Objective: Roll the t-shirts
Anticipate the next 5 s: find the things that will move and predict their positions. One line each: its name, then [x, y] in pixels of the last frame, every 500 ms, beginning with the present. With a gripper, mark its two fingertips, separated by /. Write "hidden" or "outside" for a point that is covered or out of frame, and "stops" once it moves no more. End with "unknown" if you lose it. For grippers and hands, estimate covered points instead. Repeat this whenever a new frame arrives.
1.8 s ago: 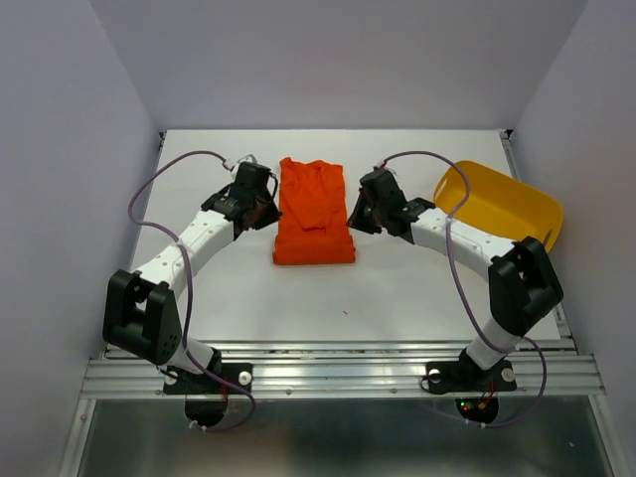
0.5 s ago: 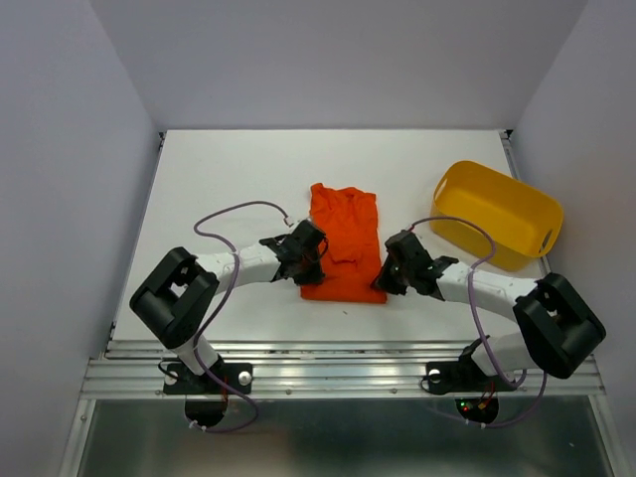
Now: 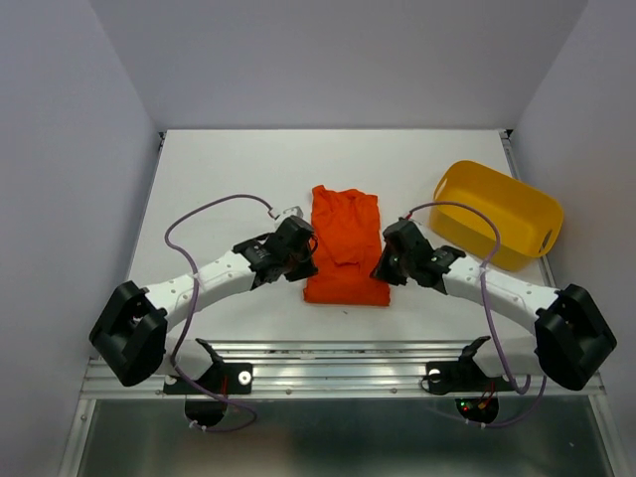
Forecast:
orange-red t-shirt: [346, 247] [346, 247] [346, 247] [346, 247] [346, 247] [346, 247] [345, 245] [344, 240] [343, 233] [342, 226] [341, 222]
robot's left gripper: [316, 271]/[316, 271] [334, 287]/[334, 287] [326, 278]/[326, 278] [293, 298]/[312, 291] [303, 299]/[313, 294] [307, 299]/[312, 296] [310, 296]/[310, 296] [308, 281]/[308, 281] [306, 264]/[306, 264] [305, 249]/[305, 249] [291, 241]/[310, 233]
robot's right gripper: [371, 275]/[371, 275] [353, 285]/[353, 285] [361, 277]/[361, 277] [377, 294]/[396, 301] [380, 301]/[393, 309] [381, 300]/[389, 305] [385, 299]/[385, 299] [381, 283]/[381, 283] [380, 267]/[380, 267] [380, 251]/[380, 251] [374, 240]/[378, 243]

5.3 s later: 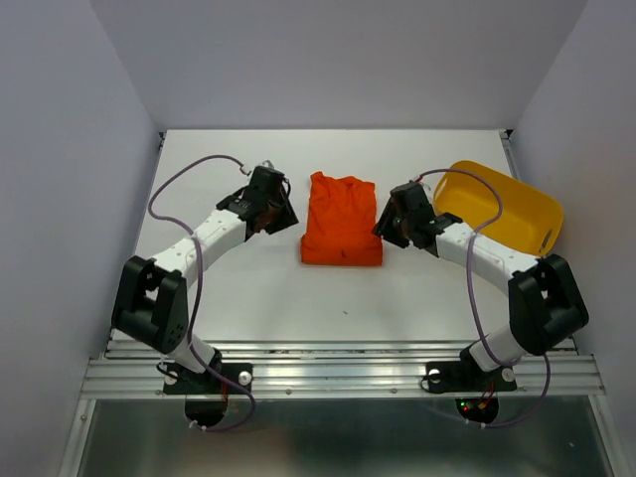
orange-red t-shirt: [341, 222] [341, 222] [341, 221] [343, 228] [345, 237] [347, 241] stops
robot's left gripper: [288, 225]/[297, 221] [320, 244]/[320, 244] [323, 237]/[323, 237] [324, 239]/[324, 239] [320, 254]/[320, 254] [341, 266]/[341, 266] [336, 262]/[336, 262] [319, 264]/[319, 264] [307, 254]/[311, 253] [295, 286]/[313, 278] [308, 287]/[318, 282]
robot's right gripper: [374, 230]/[385, 236] [372, 239]/[372, 239] [365, 237]/[365, 237] [366, 242]/[366, 242] [374, 254]/[374, 254] [362, 263]/[362, 263] [368, 259]/[368, 259] [375, 267]/[375, 267] [384, 255]/[384, 255] [384, 285]/[397, 292] [380, 281]/[389, 288]

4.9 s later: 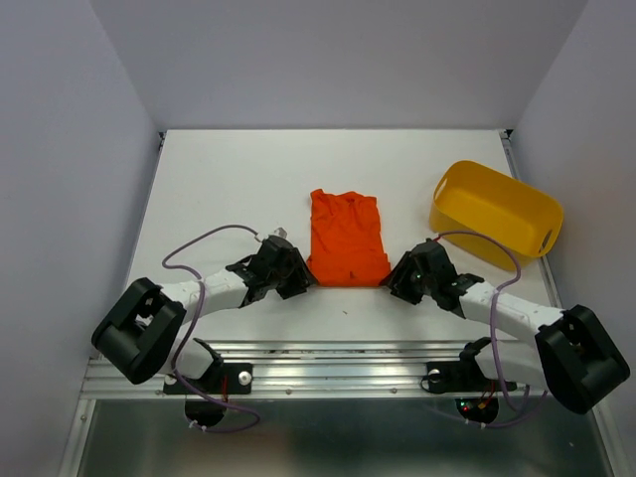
orange-red t-shirt: [347, 241] [347, 241] [345, 244] [343, 240] [342, 238] [341, 245] [341, 247] [341, 247] [335, 248] [324, 256] [324, 256]
robot's left gripper: [306, 288]/[318, 282] [313, 285]/[315, 284] [311, 282]/[311, 282] [312, 266]/[312, 266] [307, 258]/[307, 258] [300, 269]/[313, 261] [315, 244]/[315, 244] [320, 212]/[320, 212] [304, 223]/[304, 223] [275, 258]/[277, 257] [298, 256]/[311, 255]
robot's right gripper: [380, 283]/[391, 290] [384, 281]/[385, 282] [383, 283]/[383, 283] [383, 274]/[383, 274] [380, 267]/[380, 267] [376, 263]/[391, 270] [376, 248]/[377, 248] [373, 274]/[373, 274] [376, 274]/[377, 274] [369, 230]/[371, 230] [376, 234]/[381, 235]

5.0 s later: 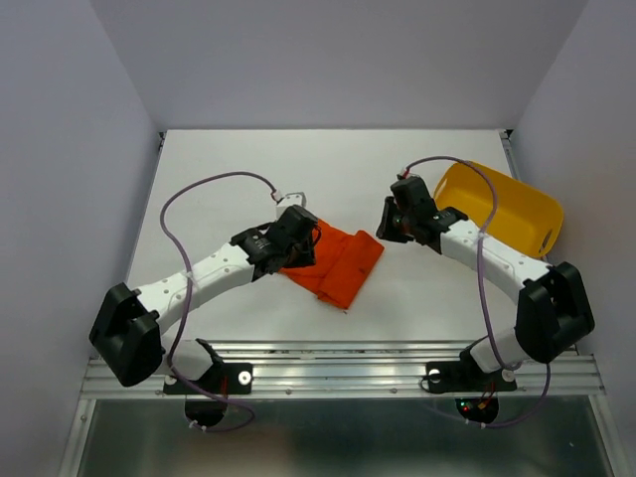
robot's left gripper: [298, 256]/[311, 255] [316, 273]/[316, 273] [326, 283]/[326, 283] [328, 286]/[328, 286] [341, 276]/[342, 277] [347, 297]/[360, 302] [347, 297]/[362, 304] [351, 299]/[351, 299] [353, 299]/[353, 299] [352, 299]/[353, 299] [335, 293]/[360, 306]
robot's right gripper: [376, 234]/[381, 235] [382, 275]/[387, 277] [371, 280]/[376, 282] [363, 278]/[368, 280] [400, 269]/[418, 280] [402, 280]/[426, 293] [401, 281]/[426, 295] [386, 278]/[411, 292] [361, 269]/[379, 285] [355, 275]/[355, 275] [356, 274]/[356, 275]

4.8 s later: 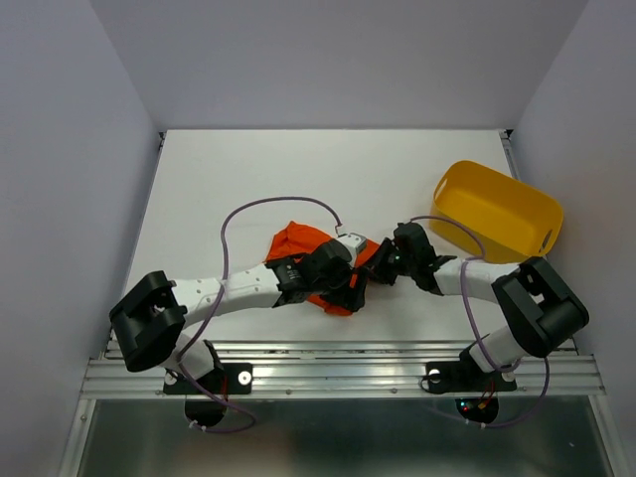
orange-red t-shirt: [321, 264] [321, 265] [321, 265] [321, 265] [321, 265] [321, 268] [320, 271] [320, 276] [316, 276] stops
robot's left gripper: [340, 292]/[364, 303] [336, 288]/[362, 302] [347, 285]/[374, 299] [344, 286]/[364, 296] [354, 292]/[356, 293] [344, 284]/[345, 285] [339, 291]/[340, 291] [337, 291]/[338, 291] [329, 292]/[341, 291] [304, 282]/[324, 280] [312, 284]/[312, 284]
robot's right gripper: [354, 273]/[354, 274] [356, 274]/[356, 275] [354, 273]/[355, 274] [354, 275]/[355, 275] [352, 276]/[361, 282] [357, 255]/[379, 272] [365, 253]/[383, 266] [360, 269]/[360, 269] [339, 269]/[339, 269] [328, 271]/[328, 271] [331, 268]/[331, 268]

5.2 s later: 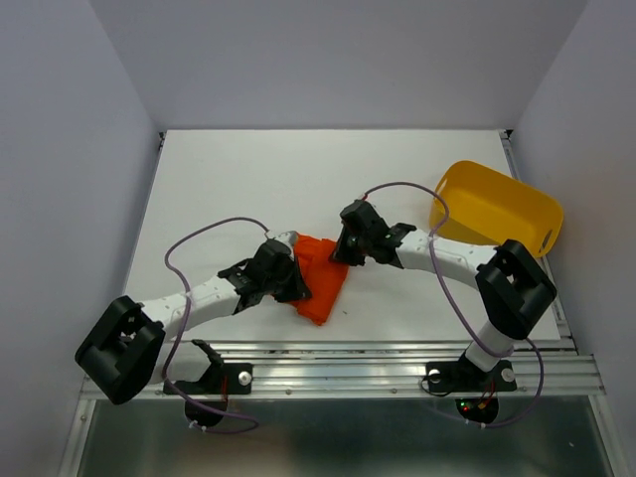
orange-red t-shirt: [313, 275] [314, 274] [322, 266] [329, 260] [331, 258] [331, 258] [333, 259] [335, 261] stops
robot's left gripper: [310, 293]/[310, 293] [309, 295]/[309, 295] [317, 286]/[317, 286] [311, 269]/[311, 269] [318, 272]/[336, 278] [331, 287]/[347, 296] [342, 288]/[342, 288] stops
robot's right gripper: [330, 258]/[330, 258] [326, 254]/[326, 254] [338, 249]/[338, 249] [355, 240]/[358, 242] [384, 230]/[401, 239] [394, 252]/[413, 263] [378, 263]/[400, 279] [358, 264]/[376, 279] [353, 260]/[367, 274] [350, 249]/[367, 266] [355, 263]/[358, 265]

